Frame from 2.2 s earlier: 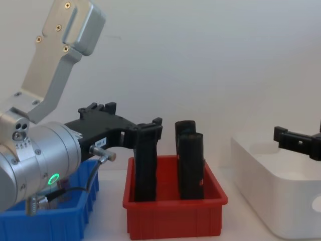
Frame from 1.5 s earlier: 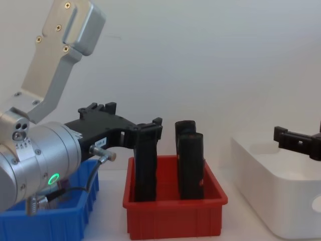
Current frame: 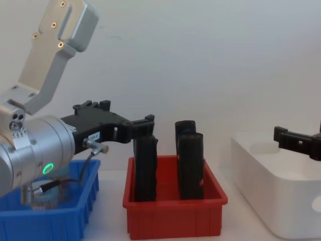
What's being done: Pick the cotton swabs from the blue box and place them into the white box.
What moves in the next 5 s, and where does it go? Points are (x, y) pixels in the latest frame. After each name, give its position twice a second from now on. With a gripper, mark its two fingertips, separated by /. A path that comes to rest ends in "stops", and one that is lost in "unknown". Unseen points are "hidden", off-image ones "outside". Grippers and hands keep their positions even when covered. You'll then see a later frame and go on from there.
clear swab jar with blue lid: (44, 201) (44, 201) (44, 201) (44, 201) (44, 201) (44, 200) (45, 197) (47, 190) (58, 167) (81, 137) (113, 118)
left gripper: (150, 123)/(106, 106) (125, 135)/(82, 122) (99, 148)/(57, 139) (77, 160)/(39, 154) (72, 170)/(41, 165) (68, 179)/(44, 175) (64, 182)/(46, 178) (64, 173)/(48, 170) (74, 147)/(60, 145) (99, 115)/(83, 113) (130, 94)/(115, 94)

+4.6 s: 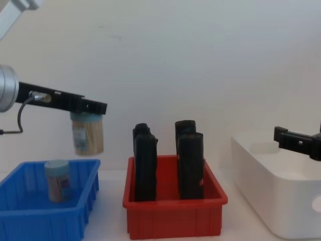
clear swab jar with blue lid: (87, 131) (119, 115) (127, 111) (135, 107) (138, 106) (138, 106) (138, 106) (138, 106) (136, 106) (132, 105) (137, 105)
left gripper: (105, 109)/(89, 108) (136, 91)/(121, 91) (145, 86)/(129, 87) (154, 82)/(137, 83) (156, 81)/(140, 82) (157, 80)/(140, 81) (157, 80)/(140, 81) (157, 80)/(140, 81) (156, 80)/(139, 81) (160, 80)/(132, 80) (161, 81)/(126, 77)
right gripper: (277, 134)/(320, 126) (277, 134)/(320, 126) (244, 135)/(287, 124) (210, 135)/(254, 122) (170, 139)/(214, 123) (149, 140)/(190, 123) (132, 137)/(172, 120) (116, 134)/(155, 119) (109, 130)/(138, 120) (106, 128)/(128, 119) (112, 128)/(134, 119)

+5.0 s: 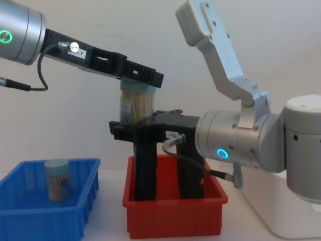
clear swab jar with blue lid: (137, 105) (169, 101) (227, 96) (296, 103) (317, 123) (320, 148) (318, 175) (317, 196) stops
left gripper: (161, 81)/(126, 77) (161, 81)/(126, 77) (161, 81)/(126, 77) (161, 81)/(126, 77) (161, 81)/(126, 77) (161, 81)/(126, 77) (161, 81)/(126, 77) (161, 81)/(126, 77) (161, 81)/(126, 77) (161, 94)/(124, 86) (161, 107)/(122, 94)
right gripper: (112, 128)/(134, 119) (145, 123)/(166, 115) (202, 115)/(224, 108) (271, 122)/(293, 116) (300, 138)/(316, 132) (308, 144)/(320, 137) (308, 142)/(320, 134) (309, 139)/(320, 131) (309, 138)/(320, 130) (299, 137)/(320, 128) (289, 136)/(320, 127)

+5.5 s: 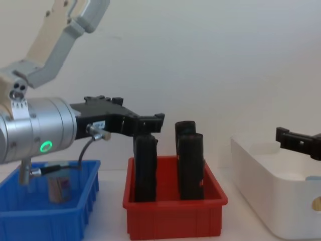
black roll of bags: (191, 170) (191, 170) (191, 170) (191, 170) (191, 170) (191, 170) (191, 170) (191, 170) (191, 170) (190, 170) (191, 163)
left gripper: (161, 120)/(119, 103) (160, 123)/(115, 106) (159, 126)/(111, 108) stops
right gripper: (279, 135)/(320, 126) (278, 134)/(320, 125) (277, 134)/(320, 125) (277, 134)/(320, 125) (276, 134)/(320, 126) (259, 145)/(302, 133) (230, 150)/(268, 135) (202, 151)/(236, 136) (185, 154)/(217, 139) (181, 157)/(199, 147) (181, 150)/(197, 141)

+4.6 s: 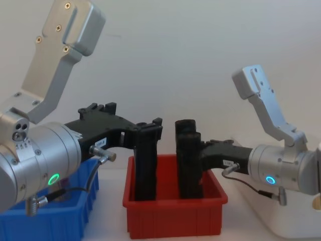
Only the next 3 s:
black roll of bags: (190, 170) (192, 162) (215, 128) (238, 95) (270, 104) (279, 143) (284, 177)
right gripper: (181, 158)/(196, 149) (181, 148)/(197, 139) (206, 114)/(221, 106) (230, 80)/(246, 73) (261, 81)/(281, 75) (267, 91)/(296, 84) (264, 93)/(304, 85)

